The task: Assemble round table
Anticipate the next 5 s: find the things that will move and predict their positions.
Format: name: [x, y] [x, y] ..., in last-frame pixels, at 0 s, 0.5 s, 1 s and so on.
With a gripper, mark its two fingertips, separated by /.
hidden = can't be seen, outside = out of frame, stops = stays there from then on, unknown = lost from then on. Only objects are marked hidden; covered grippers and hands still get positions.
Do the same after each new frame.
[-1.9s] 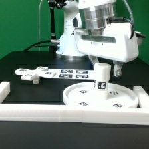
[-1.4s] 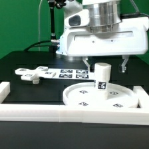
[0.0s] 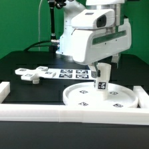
gripper: [98, 77]/[112, 70] [102, 79]/[106, 71] [109, 80]/[103, 72] [107, 80]/[99, 73] [105, 79]/[99, 74] [101, 79]/[103, 74] [98, 78]/[106, 74] [94, 77]/[108, 75] [94, 76]/[109, 76] [94, 76]/[109, 77] [96, 75]/[108, 78]

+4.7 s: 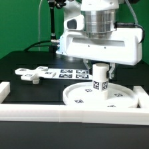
white round tabletop: [101, 98] [101, 98] [101, 98] [101, 98] [101, 98] [101, 98] [101, 98] [101, 98] [100, 99] [99, 99] [92, 98]
white cylindrical table leg: [101, 80] [101, 80] [102, 80] [101, 81] [101, 81] [101, 81] [101, 81] [101, 81] [101, 81] [99, 81] [92, 81]
gripper: [94, 75]/[108, 78] [98, 75]/[107, 79] [100, 74]/[106, 79] [102, 73]/[111, 80] [99, 73]/[114, 78] [93, 75]/[117, 76] [92, 76]/[117, 74] [95, 78]/[113, 73] [101, 79]/[109, 73] [103, 80]/[106, 74] [104, 77]/[104, 77]

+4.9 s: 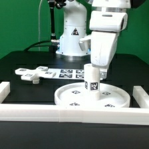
white round tabletop: [92, 98] [92, 98] [90, 98] [89, 98] [89, 98] [89, 98] [89, 98] [89, 98] [89, 98] [90, 98] [91, 99]
gripper: [104, 77]/[104, 76] [104, 77]/[104, 77] [98, 73]/[100, 69] [89, 53]/[94, 50] [87, 58]/[92, 54] [89, 67]/[93, 62] [87, 74]/[92, 67] [88, 76]/[91, 71] [87, 75]/[91, 71] [84, 75]/[95, 72] [84, 74]/[98, 72]

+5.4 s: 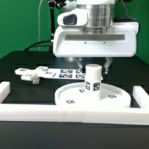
white round tabletop: [93, 99] [96, 99] [98, 99] stops
white cylindrical table leg: [93, 81] [96, 81] [98, 81] stops
gripper: [85, 73]/[101, 73] [89, 73]/[104, 74] [90, 72]/[108, 75] [88, 67]/[112, 69] [83, 60]/[107, 60] [79, 60]/[103, 59] [43, 57]/[67, 55] [42, 59]/[65, 57] [23, 60]/[46, 58] [22, 61]/[45, 59] [22, 65]/[43, 63]

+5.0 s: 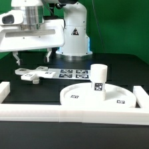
white cross-shaped table base: [36, 74] [36, 74] [36, 74] [36, 74] [36, 74] [36, 74] [35, 74] [36, 73] [39, 69] [51, 62] [76, 48]
gripper: [22, 65]/[43, 63] [23, 67]/[44, 64] [24, 70]/[45, 67] [25, 71]/[45, 68] [26, 73]/[45, 69] [26, 74]/[45, 70] [26, 76]/[45, 72] [27, 77]/[44, 73] [29, 76]/[43, 73] [40, 62]/[54, 61] [69, 47]/[84, 45]

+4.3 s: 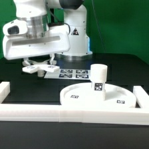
white cross-shaped table base: [41, 67] [66, 54] [82, 45] [89, 44] [100, 46] [102, 50] [100, 53] [100, 57] [99, 61] stops
gripper: [32, 70]/[46, 68] [55, 50]/[70, 49] [72, 48]/[88, 46] [83, 45]/[99, 43] [89, 47]/[105, 44] [94, 52]/[111, 49] [90, 56]/[107, 53] [91, 59]/[108, 56] [90, 64]/[107, 61] stops

